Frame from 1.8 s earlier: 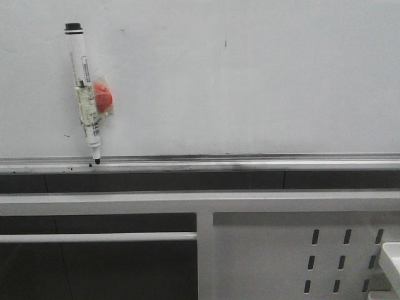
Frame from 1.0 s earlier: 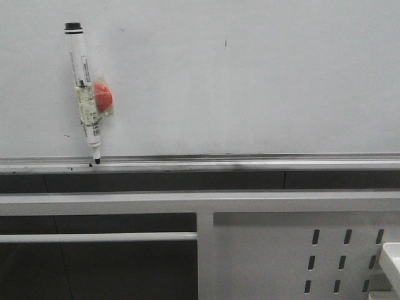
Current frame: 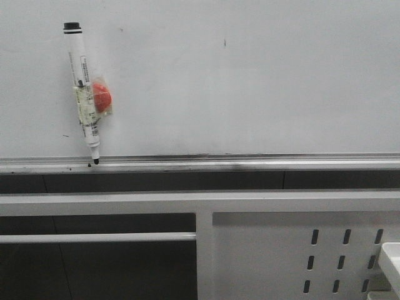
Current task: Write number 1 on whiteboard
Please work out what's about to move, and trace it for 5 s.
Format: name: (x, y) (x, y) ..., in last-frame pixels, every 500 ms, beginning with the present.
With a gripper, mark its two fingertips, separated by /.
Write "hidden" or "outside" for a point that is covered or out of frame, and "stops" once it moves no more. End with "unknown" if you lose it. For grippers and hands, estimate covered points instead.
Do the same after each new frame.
white marker with taped red magnet: (87, 94) (87, 94) (87, 94) (87, 94) (87, 94) (86, 94) (85, 94) (103, 100) (132, 103) (161, 107) (168, 105)
left gripper: outside outside outside outside (30, 104)/(22, 95) (66, 117)/(55, 110) (101, 130)/(87, 124) (128, 146)/(114, 137) (135, 153)/(120, 135) (142, 161)/(127, 133) (151, 157)/(134, 128)
right gripper: outside outside outside outside outside outside outside outside outside (156, 50)/(194, 41) (163, 63)/(194, 56)

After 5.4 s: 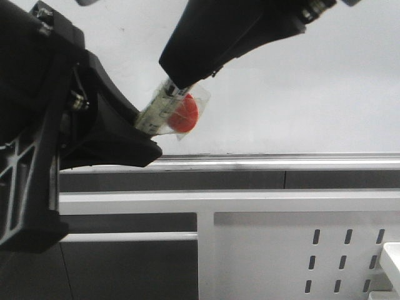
white marker with taped red magnet: (169, 103) (174, 115) (237, 45) hidden hidden hidden (246, 102) (237, 98) (212, 62) (185, 31) (185, 36)
left gripper: (157, 152)/(141, 123) (156, 165)/(132, 101) outside outside outside outside outside outside (99, 71)/(87, 43) (165, 108)/(143, 70) (183, 103)/(156, 70)
right gripper: (170, 75)/(194, 72) (176, 89)/(199, 85) (253, 24)/(270, 19) outside outside outside (251, 86)/(266, 83) (242, 77)/(261, 74) (220, 33)/(240, 32) (195, 0)/(215, 0) (195, 1)/(216, 0)

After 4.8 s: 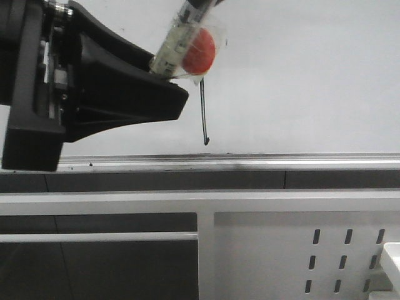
white marker with taped red magnet: (185, 35) (184, 37) (171, 73) (164, 90) (147, 76) (106, 63) (94, 70) (106, 85) (108, 88) (106, 86) (105, 86)
left gripper: (184, 104)/(156, 69) (181, 102)/(156, 73) (165, 136)/(143, 108) (158, 151)/(136, 124) (148, 135)/(127, 116) (123, 112)/(101, 102) (118, 111)/(96, 105) (130, 124)/(111, 117) (131, 126)/(112, 119) (131, 121)/(103, 113) (103, 163)/(76, 156)
right gripper: (195, 0)/(216, 0) (196, 2)/(216, 1) (171, 40)/(197, 39) (160, 58)/(188, 57) outside outside outside outside outside outside outside

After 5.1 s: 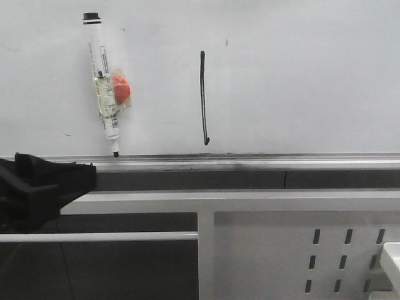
left gripper: (94, 178)/(68, 171) (68, 164)/(41, 156) (64, 171)/(38, 161) outside outside outside outside outside outside outside outside

